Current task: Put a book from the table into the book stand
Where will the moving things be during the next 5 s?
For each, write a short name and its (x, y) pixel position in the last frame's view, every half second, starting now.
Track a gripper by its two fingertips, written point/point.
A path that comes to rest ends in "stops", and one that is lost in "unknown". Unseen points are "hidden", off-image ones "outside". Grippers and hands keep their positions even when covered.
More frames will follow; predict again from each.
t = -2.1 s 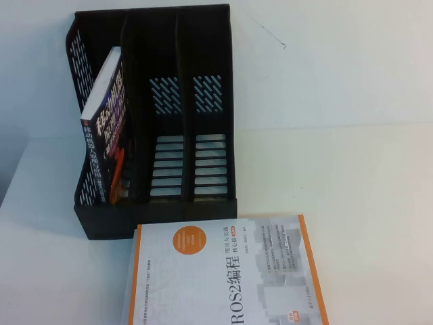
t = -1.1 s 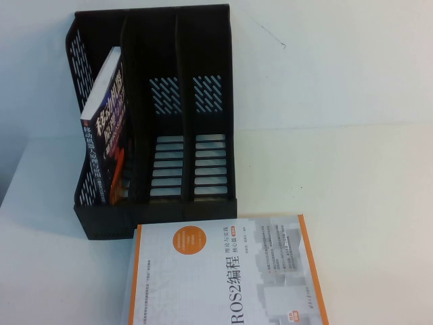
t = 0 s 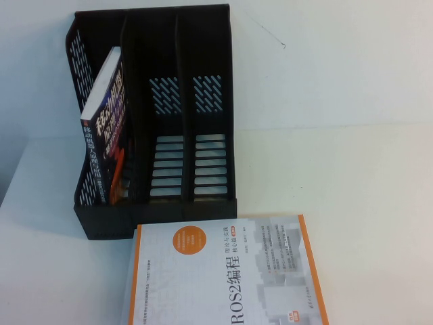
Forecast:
white and orange ROS2 book: (225, 279) (225, 279) (225, 279) (225, 279) (225, 279) (225, 279) (225, 279) (225, 279) (216, 279) (194, 278) (191, 273)
robot's left gripper: outside outside outside outside (80, 305)/(80, 305) (80, 289)/(80, 289) (65, 302)/(65, 302) (73, 317)/(73, 317) (76, 309)/(76, 309) (77, 294)/(77, 294) (61, 266)/(61, 266)
robot's right gripper: outside outside outside outside outside (341, 283)/(342, 283) (318, 283)/(318, 283) (329, 283)/(329, 283) (314, 281)/(314, 281) (288, 272)/(288, 272) (284, 257)/(285, 257)

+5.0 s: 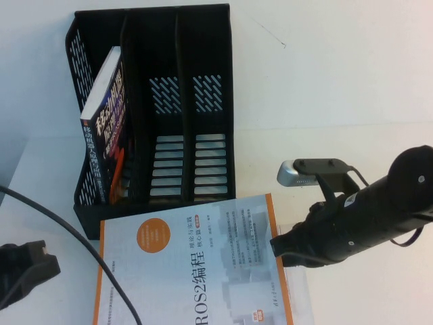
white and orange ROS2 book: (191, 273) (191, 279) (189, 280) (186, 281) (185, 281) (185, 281) (185, 281) (177, 275) (169, 268) (161, 262) (161, 262)
robot's left gripper: (61, 266)/(61, 266) (79, 269)/(79, 269) (83, 265)/(83, 265) (80, 251)/(80, 251) (90, 256)/(93, 250) (96, 292)/(114, 272) (112, 296)/(125, 279) (117, 289)/(121, 283) (97, 254)/(101, 251) (94, 249)/(99, 246) (94, 249)/(98, 246)
robot's right gripper: (284, 257)/(285, 257) (289, 276)/(289, 276) (288, 283)/(289, 283) (278, 262)/(278, 262) (366, 217)/(366, 216) outside outside outside outside outside outside

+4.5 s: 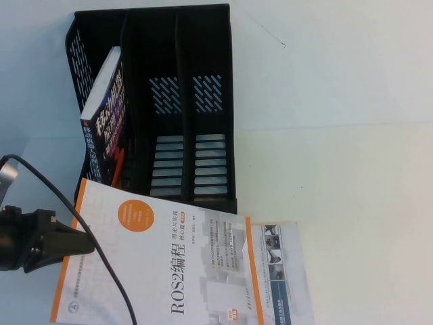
white and orange ROS2 book: (161, 262) (161, 262) (161, 262) (156, 257) (133, 234) (83, 135) (84, 49) (108, 74) (134, 106) (139, 114) (138, 116)
robot's left gripper: (94, 249)/(99, 246) (94, 249)/(98, 246) (94, 249)/(98, 246) (95, 247)/(99, 245) (81, 205)/(85, 202) (15, 46)/(21, 42) outside (87, 5)/(94, 2) (137, 45)/(148, 43) outside outside

